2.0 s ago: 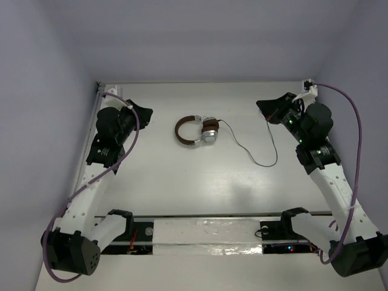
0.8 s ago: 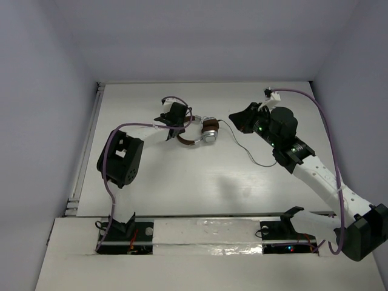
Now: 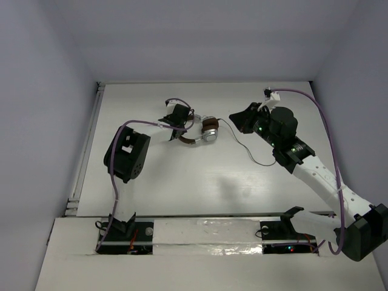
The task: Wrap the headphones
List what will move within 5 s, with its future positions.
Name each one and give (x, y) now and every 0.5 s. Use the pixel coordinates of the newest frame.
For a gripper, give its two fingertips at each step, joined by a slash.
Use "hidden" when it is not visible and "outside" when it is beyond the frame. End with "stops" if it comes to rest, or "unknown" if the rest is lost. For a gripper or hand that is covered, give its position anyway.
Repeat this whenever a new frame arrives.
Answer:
brown and silver wired headphones: (198, 129) (191, 95) (182, 79) (182, 68) (178, 56) (173, 51) (166, 59) (167, 75) (187, 90) (202, 103) (206, 115)
robot's left gripper: (176, 131)/(178, 131) (169, 93)/(170, 92) (150, 75)/(151, 75) (154, 55)/(155, 55) (146, 44)/(147, 44) (142, 42)/(144, 42) (149, 62)/(150, 61) (147, 89)/(148, 88) (167, 102)/(167, 101) (181, 111)/(182, 110) (186, 112)/(187, 112)
robot's right gripper: (229, 115)/(229, 115) (223, 116)/(223, 116) (215, 113)/(226, 107) (208, 123)/(216, 118) (207, 126)/(215, 122) (209, 131)/(212, 129) (208, 136)/(208, 136) (208, 146)/(208, 146) (180, 158)/(180, 158) (171, 148)/(171, 148) (178, 144)/(178, 144)

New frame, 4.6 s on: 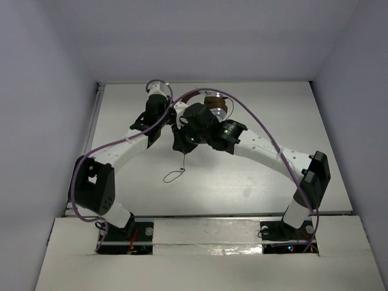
brown and silver wired headphones: (204, 106) (206, 117) (205, 126) (202, 131) (201, 134) (202, 137) (202, 127) (202, 112) (197, 92) (194, 78) (187, 67)
robot's left gripper: (183, 111)/(184, 111) (187, 115)/(188, 114) (188, 128)/(190, 128) (178, 130)/(179, 130) (174, 127)/(175, 127) (179, 132)/(181, 133) (182, 115)/(183, 116) (180, 103)/(181, 104) (173, 79)/(175, 79) (170, 68)/(171, 68) (163, 70)/(165, 69)
robot's right gripper: (172, 148)/(172, 148) (180, 134)/(180, 134) (192, 117)/(192, 117) (206, 105)/(206, 105) (230, 117)/(230, 117) (241, 104)/(241, 104) (234, 111)/(234, 111) (214, 122)/(216, 121) (202, 126)/(205, 125) (201, 128)/(201, 128) (195, 143)/(195, 143)

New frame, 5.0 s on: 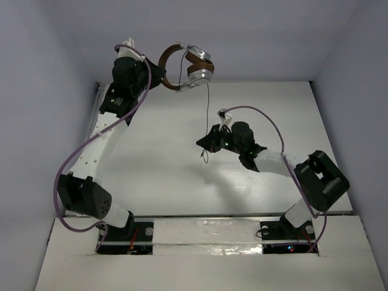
brown and silver wired headphones: (187, 67) (191, 79) (203, 104) (205, 124) (209, 136) (210, 137) (213, 135) (213, 148) (213, 146) (212, 134) (210, 134)
robot's left gripper: (163, 70)/(165, 69) (163, 81)/(164, 80) (178, 105)/(179, 104) (178, 124)/(180, 124) (185, 133)/(187, 133) (186, 128)/(187, 128) (189, 130)/(190, 130) (193, 137)/(194, 138) (198, 128)/(199, 128) (193, 118)/(194, 119) (192, 117)/(194, 118)
robot's right gripper: (195, 143)/(195, 143) (177, 169)/(177, 169) (183, 154)/(183, 154) (202, 128)/(202, 128) (214, 117)/(214, 117) (223, 110)/(223, 110) (228, 102)/(230, 102) (231, 84)/(232, 88) (237, 105)/(237, 105) (240, 109)/(243, 107) (238, 111)/(240, 110)

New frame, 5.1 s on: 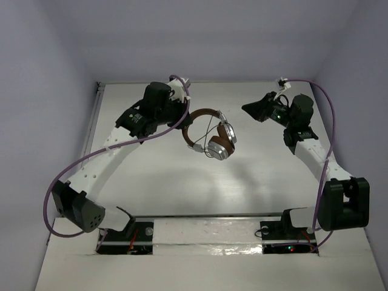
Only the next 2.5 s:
robot's left gripper: (191, 120)/(192, 120) (193, 124)/(195, 124) (195, 129)/(197, 129) (187, 126)/(200, 126) (151, 96)/(173, 89) (121, 111)/(145, 103)
robot's right gripper: (242, 106)/(242, 106) (260, 96)/(260, 96) (258, 99)/(258, 99) (257, 99)/(264, 97) (275, 89)/(281, 88) (282, 88)/(295, 91)

